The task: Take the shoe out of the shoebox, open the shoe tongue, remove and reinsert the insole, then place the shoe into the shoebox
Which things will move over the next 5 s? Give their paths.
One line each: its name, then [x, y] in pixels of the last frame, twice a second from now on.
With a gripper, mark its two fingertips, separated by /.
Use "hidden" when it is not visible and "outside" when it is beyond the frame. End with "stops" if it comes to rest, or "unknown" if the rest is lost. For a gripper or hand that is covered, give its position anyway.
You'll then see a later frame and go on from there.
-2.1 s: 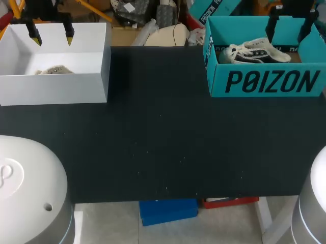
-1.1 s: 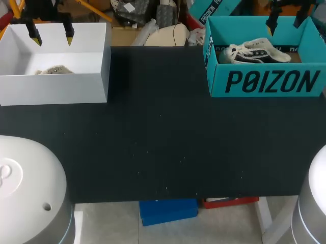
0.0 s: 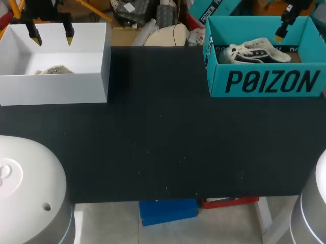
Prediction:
black and white canvas sneaker: [256, 54] [256, 54] [256, 54] [256, 54] [256, 54] [256, 54] [256, 54] [256, 54] [256, 55] [261, 50] [266, 33]
robot's right gripper: [277, 41]/[288, 25] [277, 40]/[288, 25] [277, 43]/[279, 30] [268, 39]/[269, 33] [260, 48]/[260, 45] [261, 54]/[261, 51] [262, 56]/[263, 53] [259, 63]/[259, 61] [258, 65]/[258, 64] [264, 59]/[264, 59] [275, 40]/[275, 40]

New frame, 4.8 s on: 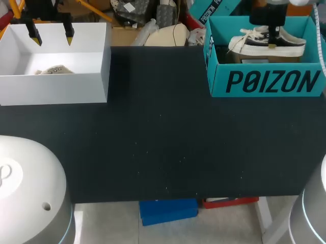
black and white canvas sneaker: [267, 43] [264, 17] [253, 4] [236, 4] [201, 19] [156, 40] [141, 56] [141, 65] [141, 88] [146, 112] [152, 124]
robot's right gripper: [271, 48]/[271, 48] [274, 24]/[274, 24] [255, 3]/[255, 3] [254, 2]/[254, 1] [199, 19]/[199, 19] [155, 44]/[155, 44] [144, 64]/[144, 64] [143, 65]/[143, 64] [146, 94]/[146, 93] [148, 121]/[149, 121] [156, 133]/[156, 133]

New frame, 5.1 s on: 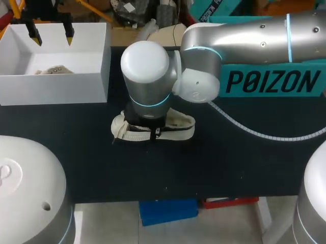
robot's right gripper: [157, 133]/[157, 133] [159, 135]/[159, 134] [147, 136]/[149, 122] [150, 127]/[145, 102] [153, 127]/[148, 102] [154, 127]/[149, 102] [158, 129]/[155, 104] [177, 133]/[177, 109] [187, 134]/[189, 111] [192, 132]/[193, 112] [190, 133]/[190, 113]

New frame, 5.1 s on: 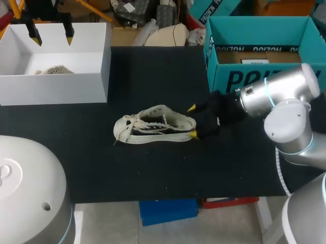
robot's left gripper: [41, 43]/[68, 44] [41, 43]/[68, 44] [41, 43]/[68, 44] [45, 40]/[72, 42] [66, 49]/[95, 48] [67, 54]/[96, 52] [73, 57]/[101, 56] [106, 79]/[135, 81] [120, 89]/[147, 93] [131, 91]/[159, 95] [137, 100]/[165, 102]
robot's right gripper: [188, 135]/[188, 115] [182, 139]/[182, 119] [178, 138]/[179, 121] stops

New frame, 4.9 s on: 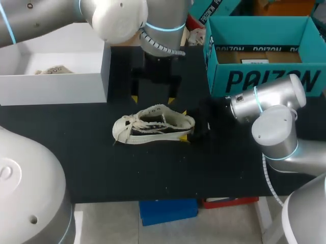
robot's left gripper: [138, 100]/[165, 102] [136, 101]/[164, 105] [145, 113]/[171, 118] [146, 117]/[170, 123] [143, 116]/[166, 123] [147, 118]/[160, 123] [154, 120]/[156, 121] [157, 115]/[157, 115] [146, 112]/[147, 112] [127, 116]/[136, 117] [107, 115]/[132, 117]

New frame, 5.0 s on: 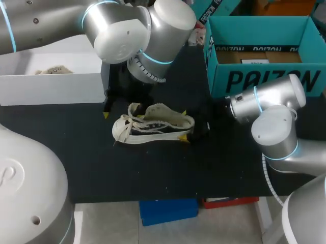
robot's left gripper: [106, 115]/[131, 118] [97, 119]/[123, 120] [91, 125]/[116, 126] [101, 121]/[126, 122] [131, 99]/[145, 101] [145, 99]/[145, 99] [150, 106]/[150, 106] [146, 110]/[146, 110] [143, 114]/[143, 114] [146, 108]/[146, 108] [144, 109]/[144, 109]

